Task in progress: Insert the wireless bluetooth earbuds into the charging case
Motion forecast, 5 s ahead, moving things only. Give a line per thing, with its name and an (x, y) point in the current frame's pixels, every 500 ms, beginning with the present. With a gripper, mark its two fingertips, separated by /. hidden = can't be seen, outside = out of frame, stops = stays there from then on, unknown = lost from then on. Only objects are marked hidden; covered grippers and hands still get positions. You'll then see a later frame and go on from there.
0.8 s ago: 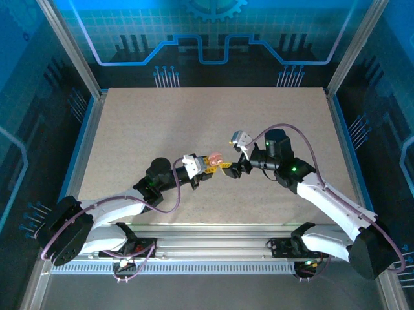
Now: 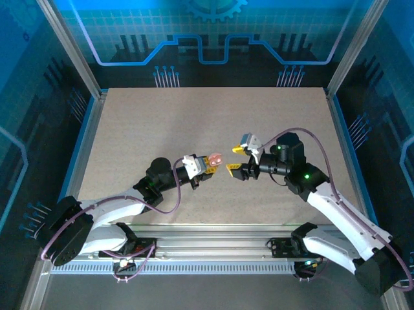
robot's right gripper: (228, 165)/(233, 151) (223, 174)/(226, 162) (221, 176)/(222, 164) (219, 173)/(220, 161) (229, 171)/(231, 154) (223, 171)/(223, 154) (222, 170)/(220, 157) (228, 175)/(226, 164) (226, 171)/(225, 160) (223, 168)/(221, 159) (221, 167)/(220, 163)

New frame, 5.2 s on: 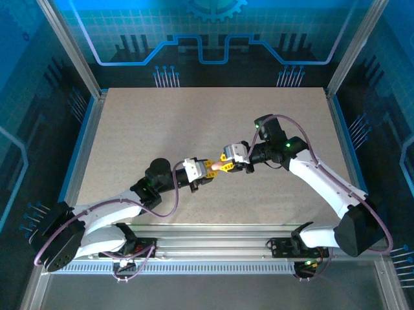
pink earbud charging case: (218, 165) (219, 165) (230, 151) (244, 152) (253, 153) (255, 153) stops
robot's left gripper: (216, 166)/(218, 171) (213, 158)/(220, 177) (205, 150)/(217, 168) (200, 150)/(215, 164) (200, 151)/(215, 164) (202, 150)/(217, 162) (202, 149)/(217, 161) (196, 146)/(213, 158) (125, 129)/(151, 127) (121, 151)/(144, 147) (129, 146)/(151, 143)
robot's right gripper: (221, 167)/(220, 163) (224, 165)/(223, 162) (234, 151)/(234, 149) (249, 154)/(250, 152) (255, 151)/(256, 150) (257, 152)/(258, 151) (258, 151)/(262, 150) (258, 147)/(264, 145) (260, 137)/(278, 129) (267, 151)/(288, 146) (256, 150)/(276, 141)

